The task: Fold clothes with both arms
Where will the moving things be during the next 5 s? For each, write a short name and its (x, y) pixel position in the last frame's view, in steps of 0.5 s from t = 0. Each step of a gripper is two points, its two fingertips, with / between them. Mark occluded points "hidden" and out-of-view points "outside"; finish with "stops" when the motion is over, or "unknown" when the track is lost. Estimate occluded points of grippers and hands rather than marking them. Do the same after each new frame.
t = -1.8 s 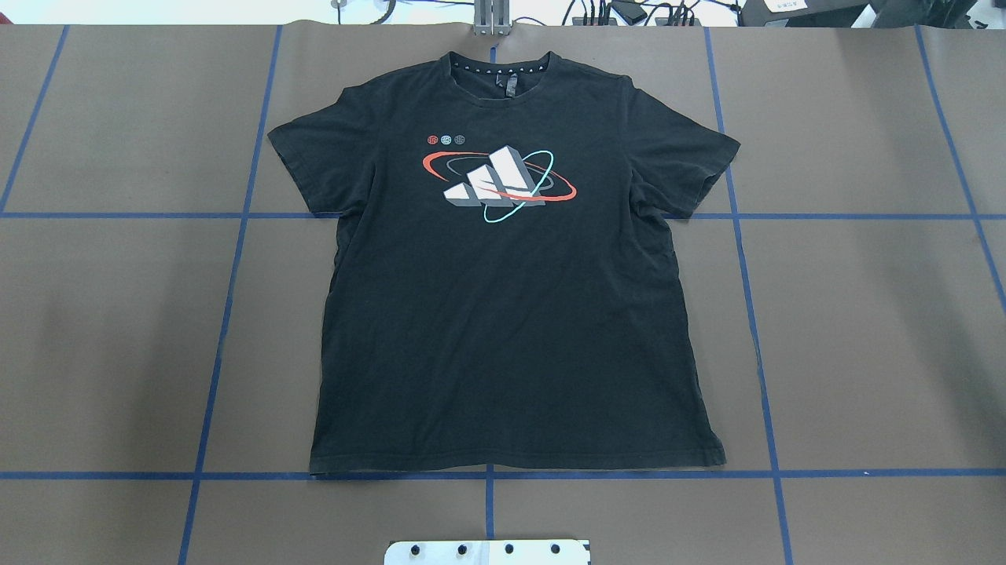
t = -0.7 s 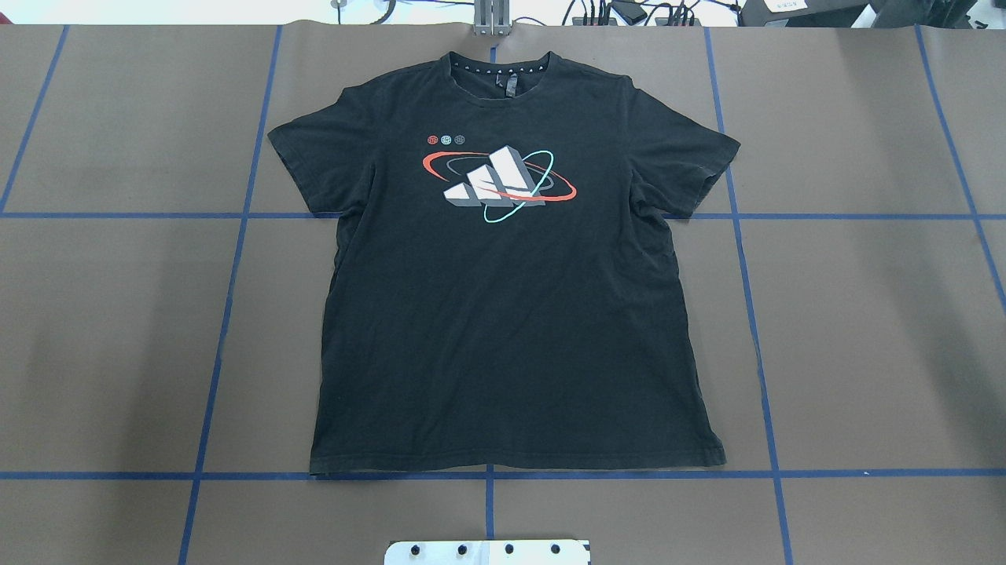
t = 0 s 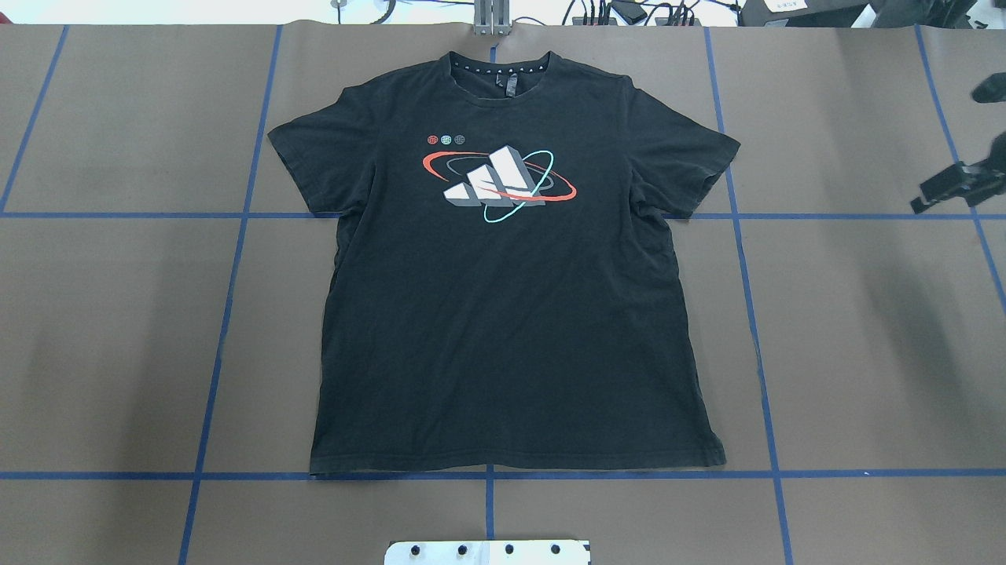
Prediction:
robot's right gripper: (910, 208)/(959, 201) (793, 161)/(837, 147) (721, 126)/(767, 113) (720, 121)/(766, 110) (711, 128)/(754, 118) (713, 137)/(755, 128) (718, 151)/(757, 142) (727, 152)/(742, 149) (726, 142)/(726, 142) (681, 127)/(681, 127) (594, 120)/(594, 120)

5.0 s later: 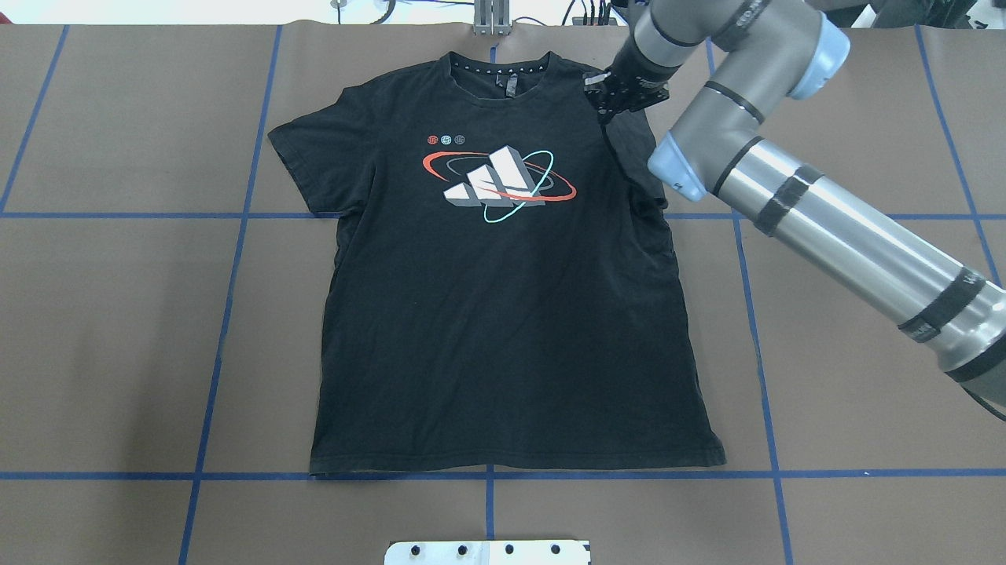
robot's left gripper: outside outside outside outside (98, 148)/(139, 157) (191, 129)/(234, 139) (232, 135)/(272, 144) (246, 135)/(280, 142) (256, 135)/(282, 139) (260, 134)/(282, 138) (264, 132)/(285, 135)
robot's right gripper: (599, 120)/(599, 120) (560, 127)/(561, 127) (551, 133)/(561, 133) (540, 137)/(587, 139) (596, 181)/(652, 185) (656, 219)/(714, 223) (664, 224)/(722, 228) (665, 222)/(724, 225) (666, 220)/(725, 224) stops

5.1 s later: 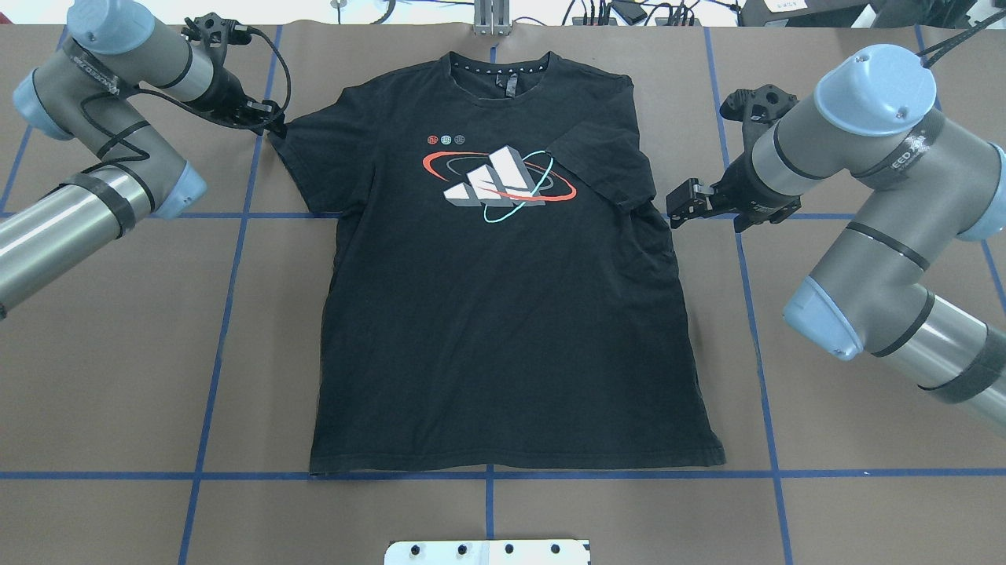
robot's left gripper: (264, 132)/(285, 135) (265, 133)/(283, 136) (267, 134)/(279, 136) (275, 134)/(275, 134) (306, 106)/(306, 106) (384, 92)/(384, 92) (404, 89)/(404, 89) (416, 100)/(443, 94) (396, 119)/(447, 105) (343, 157)/(393, 142) (296, 187)/(345, 172)
robot's right gripper: (674, 224)/(732, 227) (674, 228)/(733, 231) (676, 230)/(734, 233) (674, 232)/(733, 234) (672, 233)/(730, 235) (669, 232)/(728, 234) (669, 233)/(728, 235) (670, 233)/(728, 235) (661, 230)/(720, 243) (636, 278)/(690, 314) (658, 359)/(711, 399)

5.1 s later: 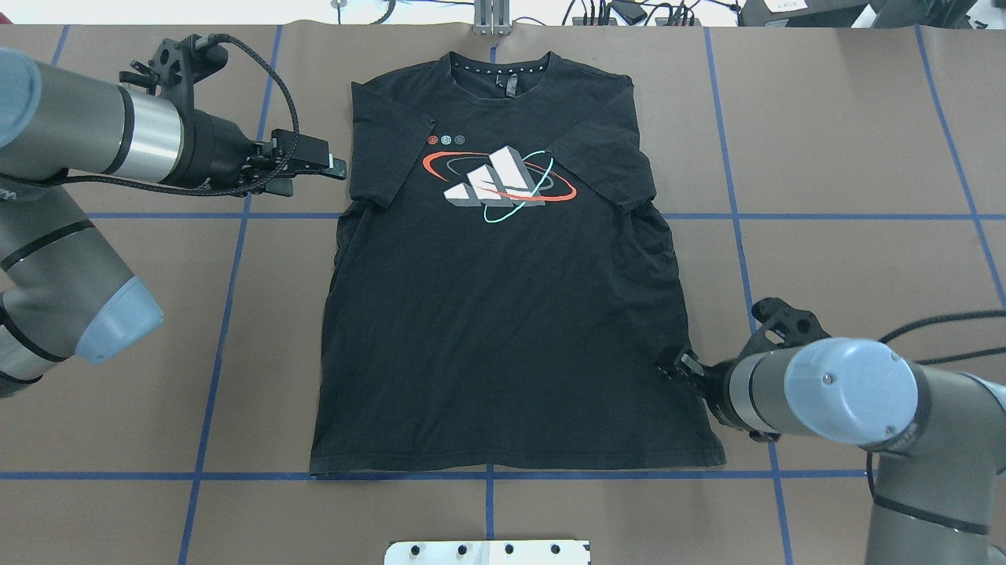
robot's left gripper: (294, 188)/(343, 173) (295, 186)/(344, 171) (294, 187)/(343, 172) (290, 189)/(339, 175) (287, 191)/(336, 176) (281, 195)/(330, 181) (274, 233)/(322, 211) (282, 331)/(333, 307) (291, 402)/(345, 382) (293, 425)/(344, 407) (300, 455)/(346, 438)
robot's right gripper: (666, 373)/(719, 412) (699, 412)/(746, 445) (694, 435)/(739, 465) (696, 443)/(740, 470) (707, 452)/(723, 462) (712, 455)/(713, 456) (714, 472)/(716, 473) (719, 486)/(720, 487) stops

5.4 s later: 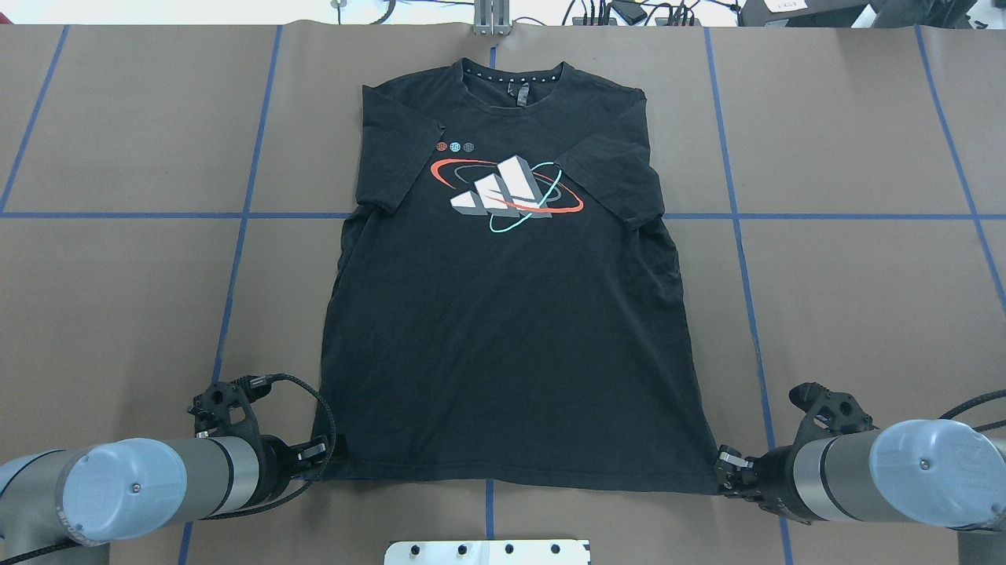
black printed t-shirt: (509, 290) (509, 290) (509, 290) (509, 290) (509, 290) (509, 290) (514, 299) (524, 318) (529, 323) (528, 282) (519, 240)
robot's left gripper: (301, 466)/(344, 449) (305, 466)/(340, 452) (295, 468)/(328, 454) (292, 473)/(326, 459) (297, 481)/(328, 467) (314, 474)/(315, 474) (313, 478)/(314, 478) (306, 492)/(306, 491) (324, 500)/(325, 499) (333, 371)/(334, 371) (312, 248)/(312, 248)
robot's right gripper: (724, 488)/(726, 489) (724, 488)/(726, 489) (724, 487)/(725, 488) (725, 487)/(726, 488) (726, 486)/(728, 487) (726, 487)/(728, 487) (731, 486)/(732, 487) (769, 499)/(770, 500) (793, 489)/(795, 490) (763, 379)/(764, 380) (731, 243)/(733, 245)

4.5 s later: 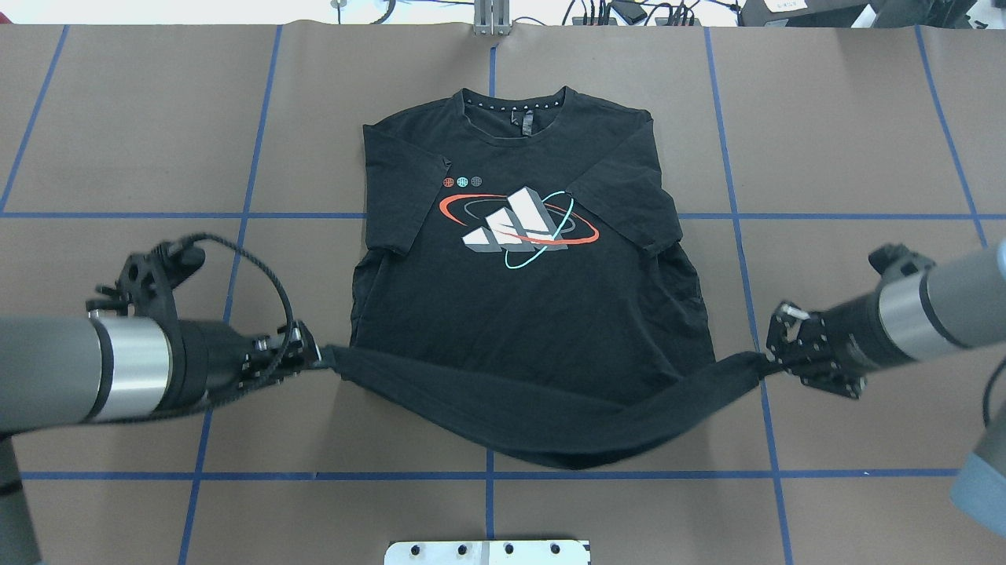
black printed t-shirt: (528, 276) (518, 236) (517, 217) (513, 202) stops
robot's left gripper: (330, 355)/(330, 355) (313, 239)/(314, 239) (334, 169)/(334, 169) (324, 121)/(324, 121) (322, 110)/(323, 109) (308, 116)/(332, 100) stops
robot's right gripper: (759, 365)/(760, 366) (729, 231)/(730, 233) (716, 142)/(717, 144) (706, 114)/(707, 115) (685, 124)/(686, 124) (665, 110)/(685, 125) (667, 146)/(696, 174) (683, 218)/(709, 251) (677, 247)/(702, 279) (678, 255)/(703, 287) (680, 263)/(697, 283)

